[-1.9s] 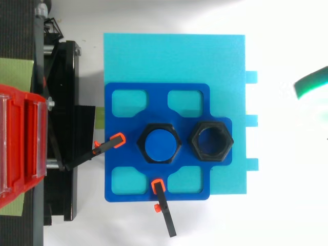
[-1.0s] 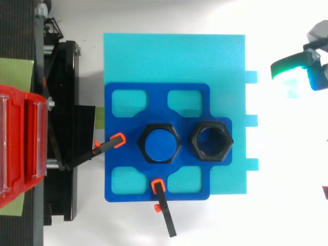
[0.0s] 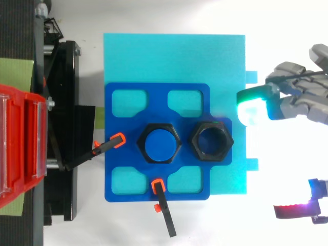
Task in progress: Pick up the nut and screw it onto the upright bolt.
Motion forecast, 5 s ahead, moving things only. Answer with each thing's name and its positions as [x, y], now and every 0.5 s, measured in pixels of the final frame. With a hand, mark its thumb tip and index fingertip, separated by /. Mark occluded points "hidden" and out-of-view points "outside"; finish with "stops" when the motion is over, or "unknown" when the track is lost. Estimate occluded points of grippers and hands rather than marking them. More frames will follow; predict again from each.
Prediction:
five-fingered robot hand: [282, 194]/[246, 112] [272, 185]/[242, 107] [260, 183]/[237, 105] [255, 180]/[237, 101] [251, 186]/[238, 104] [246, 185]/[237, 102] [236, 183]/[231, 102] [224, 182]/[220, 106] [219, 181]/[215, 108] [214, 178]/[211, 109] [212, 177]/[210, 111]

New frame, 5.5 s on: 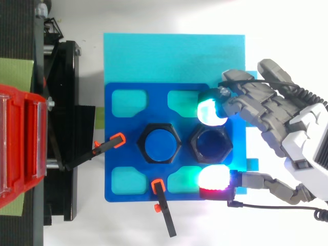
black hex nut: [211, 144] [211, 144] [220, 136] [233, 124] [218, 135] [188, 160] [172, 177] [163, 162] [163, 154] [162, 152] [161, 151]
five-fingered robot hand: [210, 177]/[208, 113] [211, 176]/[208, 112] [222, 169]/[218, 103] [235, 163]/[230, 83] [224, 181]/[213, 90] [200, 210]/[179, 115] [186, 222]/[158, 136] [177, 204]/[150, 125] [177, 195]/[149, 117] [176, 191]/[148, 116] [175, 188]/[148, 114]

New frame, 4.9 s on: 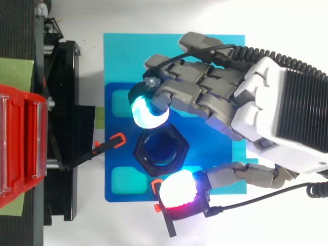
five-fingered robot hand: [175, 188]/[148, 114] [175, 187]/[147, 113] [175, 185]/[147, 112] [175, 185]/[148, 112] [176, 184]/[149, 111] [176, 183]/[149, 112] [177, 183]/[150, 113] [177, 182]/[150, 113] [177, 182]/[149, 113] [176, 181]/[149, 112] [176, 185]/[140, 107]

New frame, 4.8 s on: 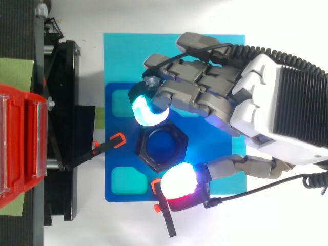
five-fingered robot hand: [176, 180]/[148, 112] [177, 192]/[133, 106] [180, 209]/[125, 118] [185, 225]/[120, 131] [185, 223]/[124, 131] [185, 221]/[127, 132] [185, 219]/[130, 133] [185, 214]/[134, 129] [185, 196]/[146, 119] [183, 183]/[149, 108] [180, 175]/[144, 99]

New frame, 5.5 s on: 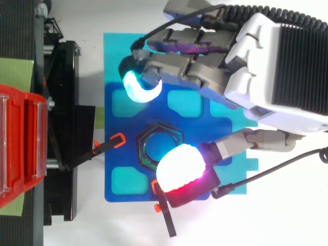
five-fingered robot hand: [176, 168]/[139, 90] [171, 165]/[120, 74] [166, 182]/[107, 95] [165, 224]/[110, 141] [171, 245]/[117, 165] [173, 230]/[123, 155] [176, 204]/[131, 136] [179, 180]/[142, 119] [183, 160]/[158, 105] [184, 171]/[151, 115] [183, 203]/[130, 141]

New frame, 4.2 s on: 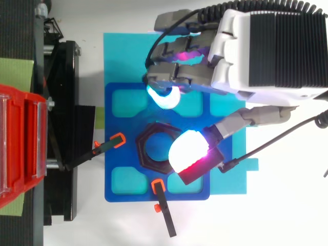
five-fingered robot hand: [184, 152]/[164, 100] [184, 184]/[143, 126] [183, 215]/[122, 152] [182, 239]/[106, 171] [181, 230]/[112, 165] [179, 221]/[117, 159] [179, 208]/[125, 150] [184, 183]/[143, 129] [189, 162]/[151, 108] [191, 157]/[125, 88] [187, 171]/[105, 100]

